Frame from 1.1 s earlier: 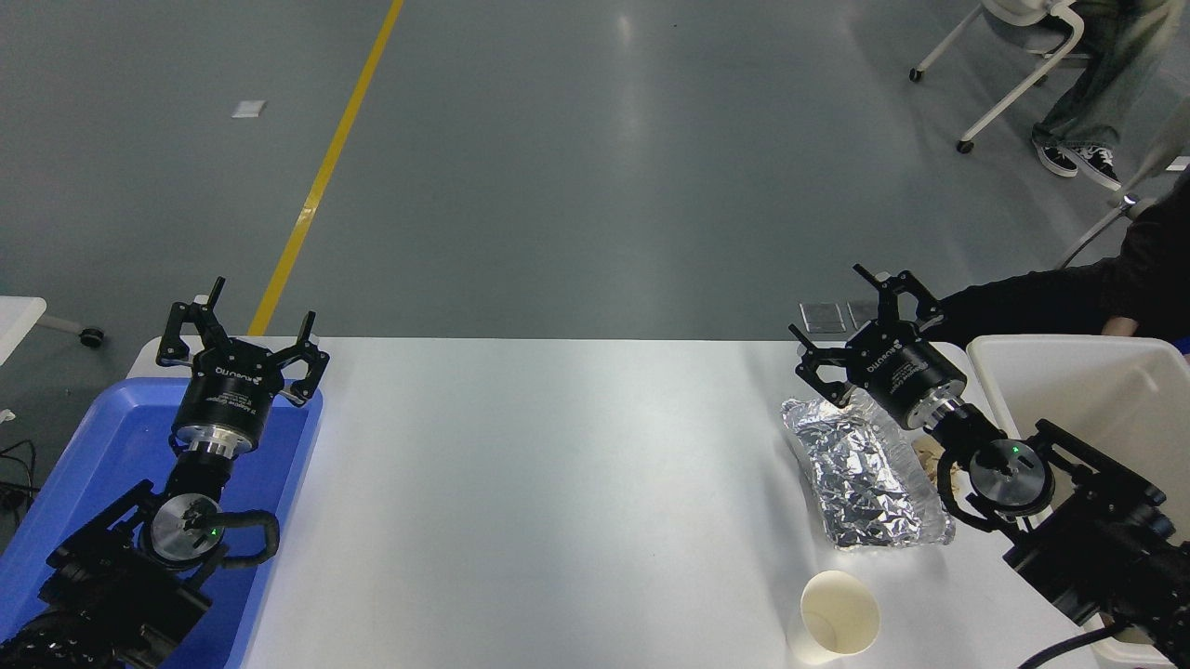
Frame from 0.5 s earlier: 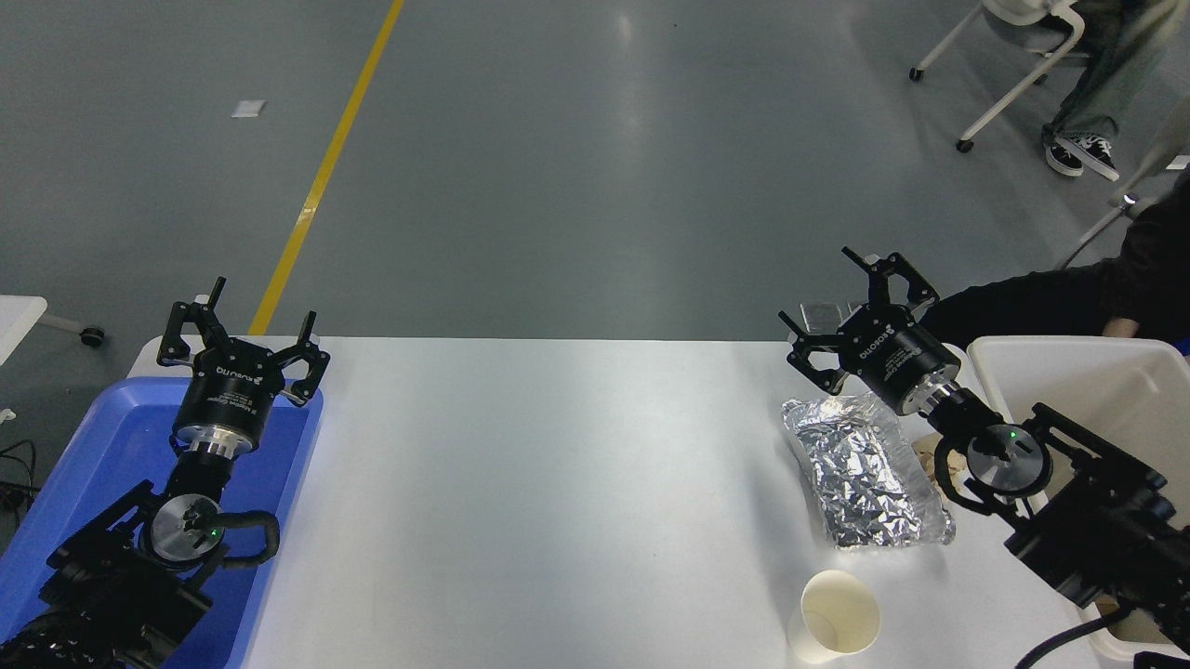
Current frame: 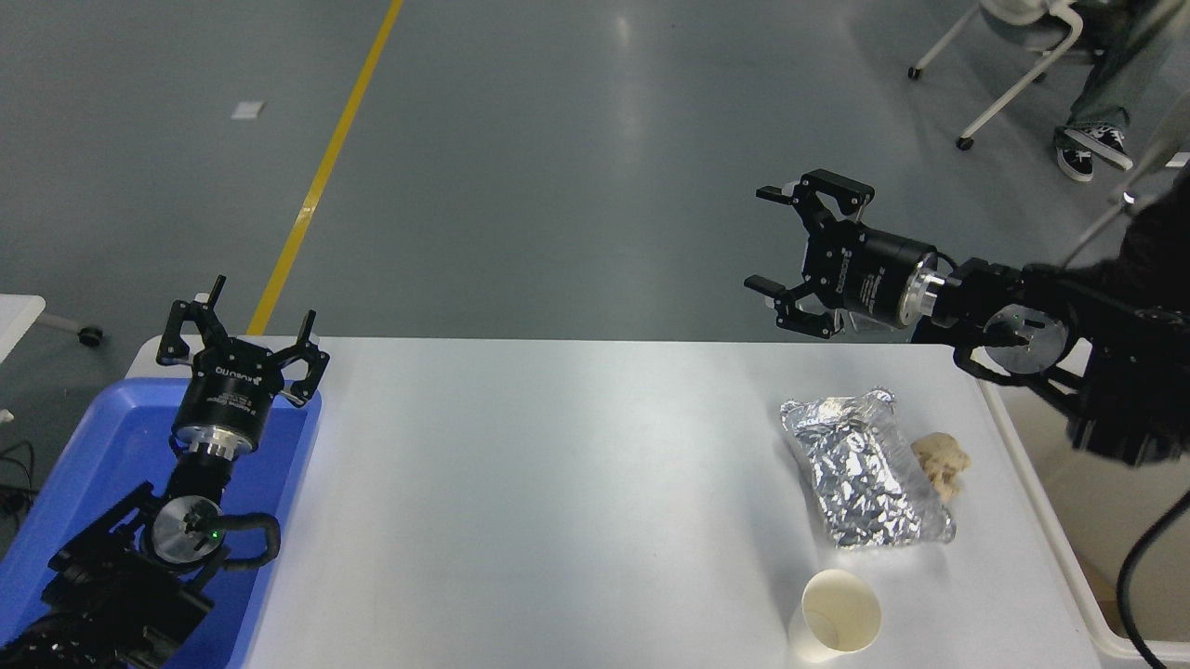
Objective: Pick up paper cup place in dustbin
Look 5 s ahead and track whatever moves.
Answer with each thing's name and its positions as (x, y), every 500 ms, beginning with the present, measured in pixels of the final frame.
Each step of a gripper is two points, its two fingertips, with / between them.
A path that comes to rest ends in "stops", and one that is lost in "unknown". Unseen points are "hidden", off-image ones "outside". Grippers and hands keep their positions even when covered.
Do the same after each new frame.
white paper cup: (833, 619) (833, 619) (833, 619) (833, 619) (833, 619) (833, 619) (833, 619) (833, 619) (833, 619) (848, 600) (904, 534)
robot's right gripper: (735, 202)/(740, 281) (711, 286)/(787, 320) (764, 334)/(868, 347) (821, 372)/(932, 389) (900, 451)/(1004, 468) (905, 535)/(994, 547) (865, 580)/(945, 596) (832, 606)/(907, 628) (857, 633)/(863, 634) (870, 619)/(870, 619) (954, 531)/(954, 531)

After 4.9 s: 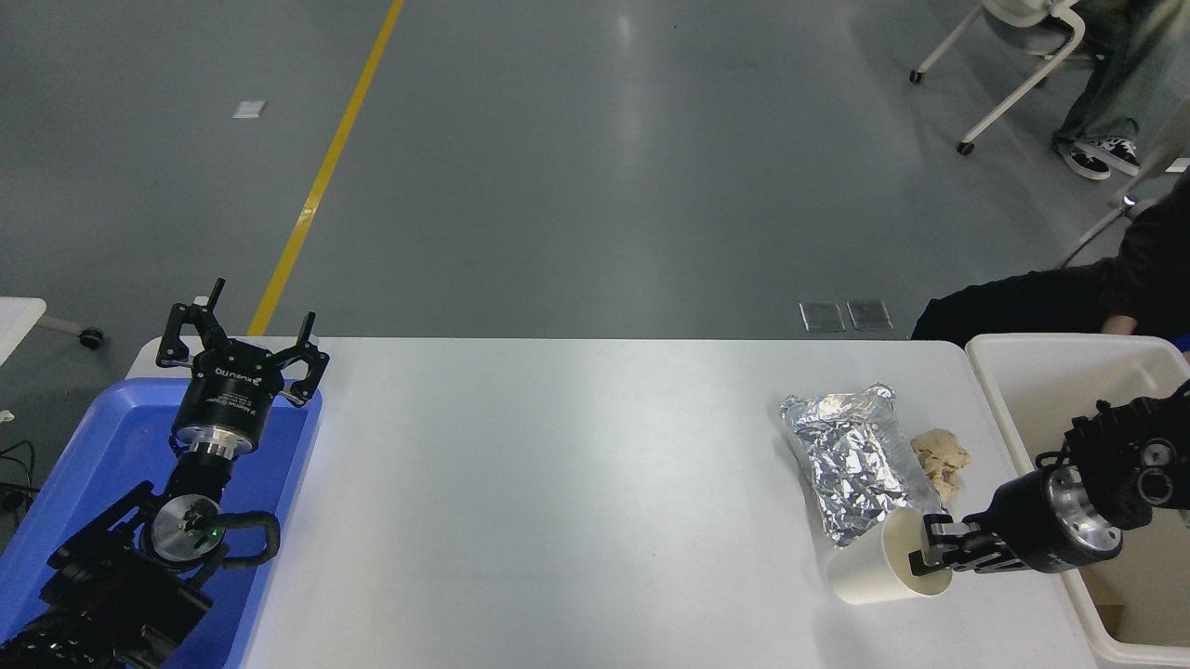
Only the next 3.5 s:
white paper cup: (889, 559) (953, 455) (997, 336) (1157, 312) hidden (1147, 492) (1136, 507) hidden
robot's right gripper: (922, 567)/(922, 567) (990, 408)/(990, 408) (1009, 343)/(1009, 343) outside outside (1174, 480)/outside (1138, 468)/outside (1000, 354)/(1087, 366)

